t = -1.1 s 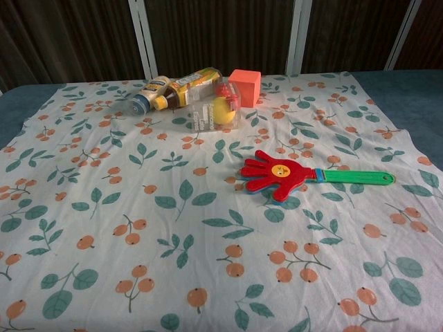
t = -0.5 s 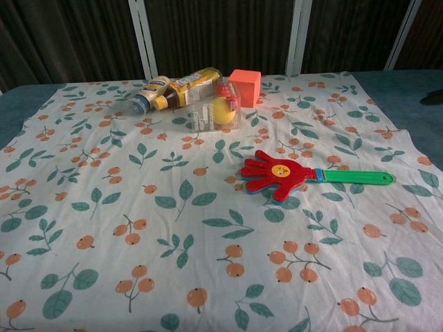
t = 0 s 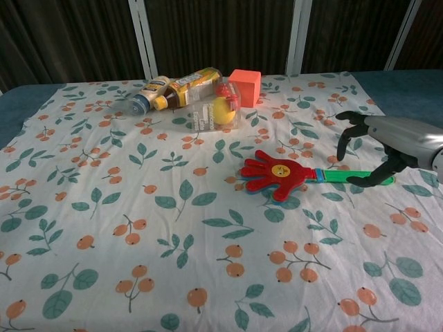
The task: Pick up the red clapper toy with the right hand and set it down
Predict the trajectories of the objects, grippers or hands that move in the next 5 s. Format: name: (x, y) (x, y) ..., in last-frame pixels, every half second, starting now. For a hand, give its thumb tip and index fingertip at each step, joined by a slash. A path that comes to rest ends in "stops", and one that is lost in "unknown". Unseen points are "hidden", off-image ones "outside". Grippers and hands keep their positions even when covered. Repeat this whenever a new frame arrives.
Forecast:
red hand-shaped clapper toy with green handle: (307, 176) (307, 176) (307, 176) (307, 176) (307, 173) (303, 158) (306, 112) (315, 62) (282, 108) (291, 78) (306, 61)
right robot hand: (347, 179)/(340, 160) (341, 183)/(335, 165) (335, 185)/(329, 168) (332, 185)/(327, 170) (330, 182)/(327, 168) (326, 164)/(324, 150) (326, 128)/(325, 114) (337, 87)/(334, 69) (321, 124)/(317, 103) (331, 102)/(327, 81) (342, 91)/(340, 75)

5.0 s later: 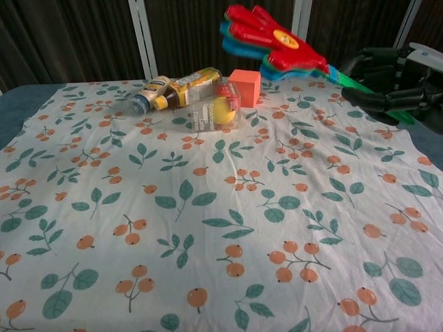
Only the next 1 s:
red hand-shaped clapper toy with green handle: (306, 61) (293, 148) (287, 178)
right robot hand: (342, 91)/(340, 75) (325, 149)/(321, 134) (348, 171)/(325, 120)

